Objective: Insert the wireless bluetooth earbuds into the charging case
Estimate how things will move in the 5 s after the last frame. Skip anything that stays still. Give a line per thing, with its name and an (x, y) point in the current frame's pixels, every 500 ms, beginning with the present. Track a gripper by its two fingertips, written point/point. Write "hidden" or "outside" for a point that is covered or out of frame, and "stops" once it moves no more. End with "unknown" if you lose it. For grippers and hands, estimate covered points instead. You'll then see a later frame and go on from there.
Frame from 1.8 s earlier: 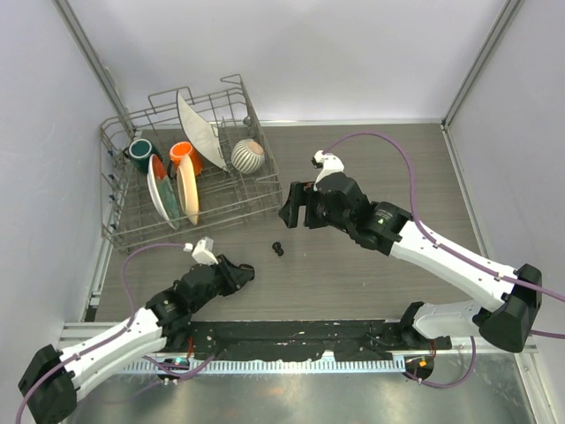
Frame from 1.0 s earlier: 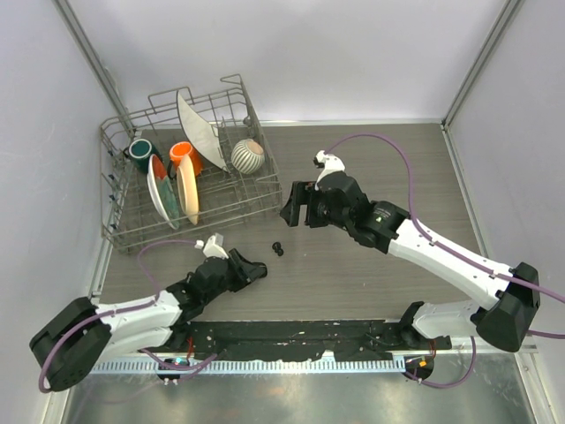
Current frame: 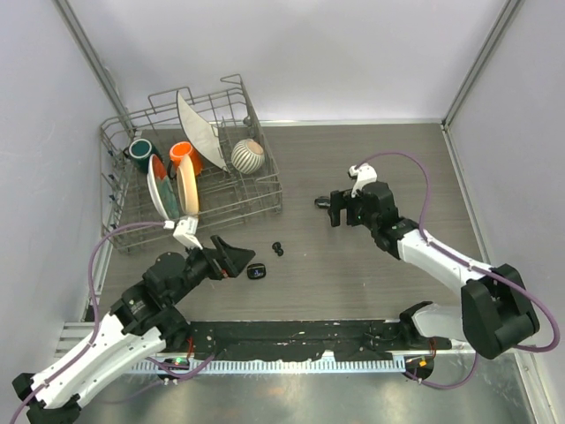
black oval charging case: (323, 202) (323, 202) (323, 202) (323, 202) (322, 202) (323, 202) (308, 202) (286, 224) (279, 234) (278, 235) (268, 237)
robot's left gripper: (232, 252)/(253, 250) (235, 247)/(254, 253) (231, 250)/(246, 256) (229, 248)/(244, 253) (236, 250)/(254, 255) (235, 249)/(252, 252) (233, 246)/(252, 246) (249, 230)/(268, 234) (265, 230)/(279, 235) (278, 230)/(279, 231) (267, 234)/(270, 237)
robot's right gripper: (330, 211)/(357, 203) (323, 200)/(340, 184) (324, 213)/(335, 194) (326, 210)/(333, 195) (322, 213)/(331, 196) (326, 212)/(331, 203) (312, 200)/(319, 186) (289, 238)/(295, 221) (278, 242)/(284, 225) (277, 245)/(282, 228) (272, 244)/(286, 213)

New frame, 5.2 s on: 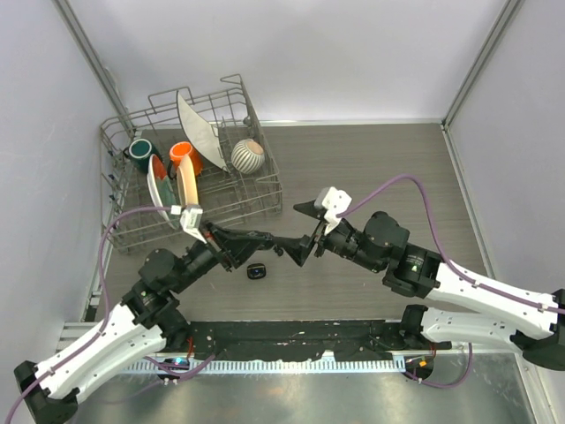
black oval charging case: (263, 238) (246, 232) (245, 229) stops
robot's left gripper: (260, 234)/(262, 236) (241, 227)/(245, 232) (242, 224)/(246, 229) (241, 223)/(245, 227) (242, 222)/(246, 227) (240, 220)/(245, 225) (241, 220)/(245, 224) (242, 222)/(252, 234) (247, 226)/(253, 233) (249, 226)/(254, 231) (244, 225)/(250, 233)
robot's right gripper: (274, 237)/(293, 206) (271, 202)/(286, 209) (265, 200)/(273, 222) (251, 210)/(259, 234) (246, 216)/(252, 236) (244, 217)/(248, 232) (243, 220)/(245, 232) (243, 219)/(247, 232) (244, 222)/(248, 234) (244, 222)/(248, 234) (242, 218)/(245, 230)

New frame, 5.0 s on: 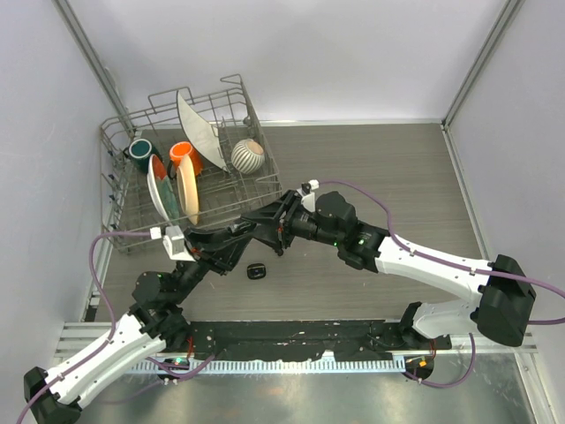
black oval charging case: (243, 227) (243, 227) (243, 227) (244, 227) (236, 238) (231, 248) (243, 247) (244, 248) (245, 251) (247, 257) (245, 257)
robot's left gripper: (244, 225)/(250, 233) (243, 223)/(252, 234) (245, 224)/(250, 230) (247, 224)/(251, 229) (238, 240)/(242, 248) (233, 242)/(238, 251) (249, 241)/(253, 249) (250, 244)/(254, 252) (249, 244)/(253, 252) (251, 250)/(254, 259) (247, 251)/(250, 260)
robot's right gripper: (243, 218)/(245, 231) (243, 218)/(245, 231) (242, 219)/(245, 232) (243, 219)/(246, 232) (248, 218)/(256, 230) (262, 224)/(272, 217) (251, 255)/(261, 242) (254, 247)/(265, 234) (252, 245)/(264, 234) (250, 234)/(261, 225) (251, 231)/(263, 223)

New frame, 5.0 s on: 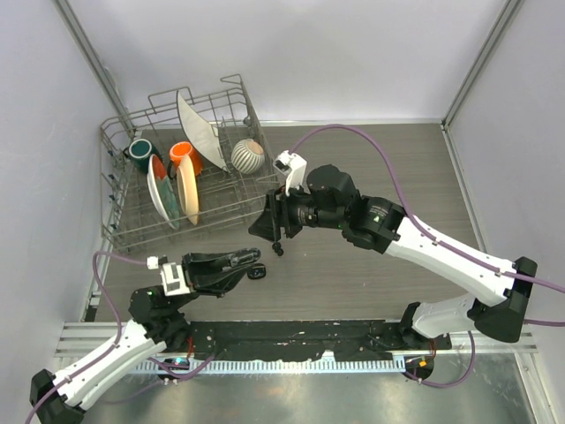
robot's right gripper: (250, 230)/(263, 221) (254, 249)/(261, 237) (250, 255)/(259, 243) (248, 259)/(257, 247) (247, 248)/(255, 239) (246, 243)/(254, 233) (281, 203)/(295, 197) (295, 248)/(306, 247) (282, 246)/(291, 245) (280, 247)/(286, 247) (279, 250)/(284, 249)

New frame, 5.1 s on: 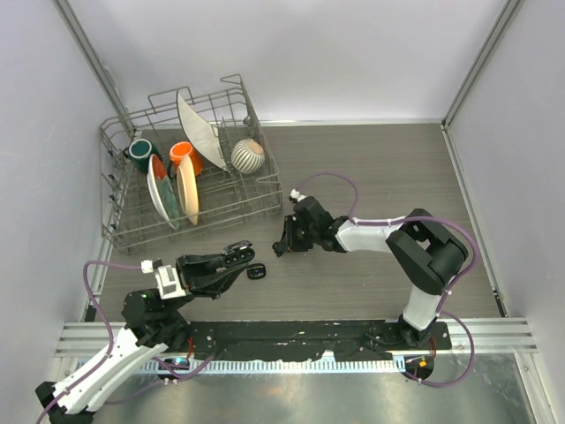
black oval charging case: (239, 254) (239, 254) (239, 253) (241, 250) (248, 254) (255, 262) (258, 267) (259, 272) (257, 271) (254, 269) (251, 269)
black earbud: (279, 253) (278, 253) (276, 253) (280, 235) (276, 234) hidden hidden hidden hidden hidden hidden
robot's left gripper: (243, 252)/(246, 261) (243, 252)/(246, 261) (243, 252)/(246, 261) (244, 249)/(248, 257) (250, 253)/(254, 262) (260, 262)/(262, 272) (264, 269)/(265, 279) (266, 274)/(265, 284) (263, 271)/(263, 282) (259, 267)/(260, 277) (256, 268)/(257, 278)
robot's right gripper: (279, 250)/(283, 250) (278, 250)/(280, 250) (275, 254)/(275, 254) (279, 234)/(280, 234) (280, 228)/(280, 227) (263, 264)/(263, 263) (259, 270)/(259, 270) (252, 273)/(252, 272) (248, 273)/(248, 272) (249, 279)/(248, 263) (273, 257)/(280, 220)

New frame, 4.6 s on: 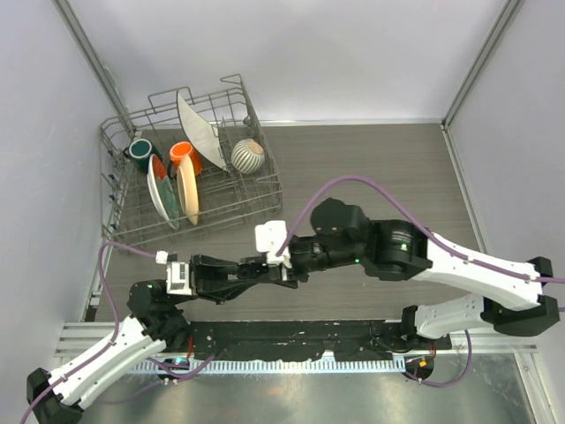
black earbud: hidden hidden (276, 246) (276, 246) (276, 246) (276, 246) (276, 246) (274, 247) (273, 248) (279, 250) (301, 248)
robot's right gripper: (256, 278)/(255, 259) (278, 233)/(294, 201) (302, 199)/(316, 190) (299, 221)/(310, 217) (298, 238)/(307, 238) (288, 240)/(293, 242) (281, 238)/(286, 240) (275, 244)/(280, 245) (275, 246)/(277, 246) (282, 255)/(283, 255) (312, 265)/(316, 265)

